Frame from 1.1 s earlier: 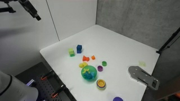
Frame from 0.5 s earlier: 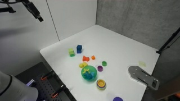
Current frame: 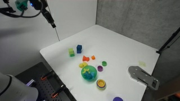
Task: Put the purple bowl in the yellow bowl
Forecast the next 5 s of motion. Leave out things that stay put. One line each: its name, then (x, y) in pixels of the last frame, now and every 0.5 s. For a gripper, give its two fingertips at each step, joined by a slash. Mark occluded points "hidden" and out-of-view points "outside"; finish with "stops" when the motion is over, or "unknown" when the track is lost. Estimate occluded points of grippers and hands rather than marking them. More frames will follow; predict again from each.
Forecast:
gripper: (54, 28)/(51, 23) (68, 39)/(65, 33) (76, 47)/(72, 40) (77, 48)/(72, 42) (82, 49)/(78, 43) (88, 54)/(85, 48) (96, 61)/(93, 55) (100, 68)/(98, 61) (100, 75)/(98, 67) (102, 75)/(100, 68) (103, 75)/(101, 68)

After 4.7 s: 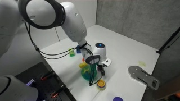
small purple bowl: (100, 68) (100, 68) (101, 68) (103, 68) (103, 74) (101, 81) (101, 84) stops
gripper: (102, 75)/(100, 68) (102, 75)/(101, 69) (101, 71)/(100, 70) (103, 71)/(103, 70) (104, 76)/(104, 75) (101, 85)/(101, 83) (102, 87)/(102, 86) (102, 85)/(102, 84) (101, 86)/(101, 84) (100, 87)/(100, 79) (99, 80)/(98, 70)

